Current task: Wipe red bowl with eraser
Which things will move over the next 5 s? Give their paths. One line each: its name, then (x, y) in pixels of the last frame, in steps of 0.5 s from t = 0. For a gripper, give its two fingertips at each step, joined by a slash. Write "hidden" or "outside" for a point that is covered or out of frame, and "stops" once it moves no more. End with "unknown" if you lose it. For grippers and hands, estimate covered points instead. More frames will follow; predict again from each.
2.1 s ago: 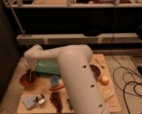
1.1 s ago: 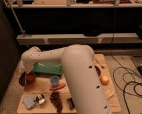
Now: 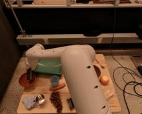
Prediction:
black eraser: (29, 74) (27, 75) (26, 76) (27, 77) (29, 76) (29, 73) (25, 75) (25, 77) (28, 77) (29, 76) (28, 77)
robot's right gripper: (28, 69)/(27, 69) (24, 69)/(23, 69) (22, 71)/(21, 71) (25, 71)/(24, 71) (29, 71)/(28, 71) (28, 68)/(27, 68) (23, 69)/(22, 69) (24, 72)/(23, 72) (27, 72)/(26, 72) (28, 71)/(27, 71) (21, 71)/(20, 71)

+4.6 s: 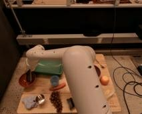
black eraser: (29, 76) (28, 77) (27, 77) (28, 76) (27, 75) (24, 77) (24, 79) (27, 77) (28, 76) (26, 77) (24, 78)
robot's right gripper: (27, 71)/(26, 71) (21, 71)/(20, 71) (26, 72)/(25, 72) (28, 71)/(27, 71) (26, 69)/(25, 69) (20, 70)/(19, 70) (22, 73)/(21, 73) (27, 70)/(26, 70) (27, 70)/(26, 70) (23, 70)/(22, 71) (22, 73)/(21, 73)

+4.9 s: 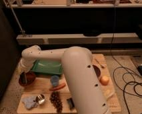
black eraser: (23, 78) (27, 78) (30, 76) (30, 73) (25, 73) (22, 77) (25, 77) (29, 76) (29, 75) (24, 75) (26, 76)
robot's right gripper: (21, 72)/(20, 73) (25, 72)/(24, 72) (27, 71)/(26, 71) (28, 68)/(27, 68) (23, 68)/(22, 68) (20, 71)/(19, 72) (23, 71)/(22, 71) (29, 70)/(28, 71) (28, 69)/(27, 69) (22, 69)/(21, 69) (25, 70)/(24, 71)

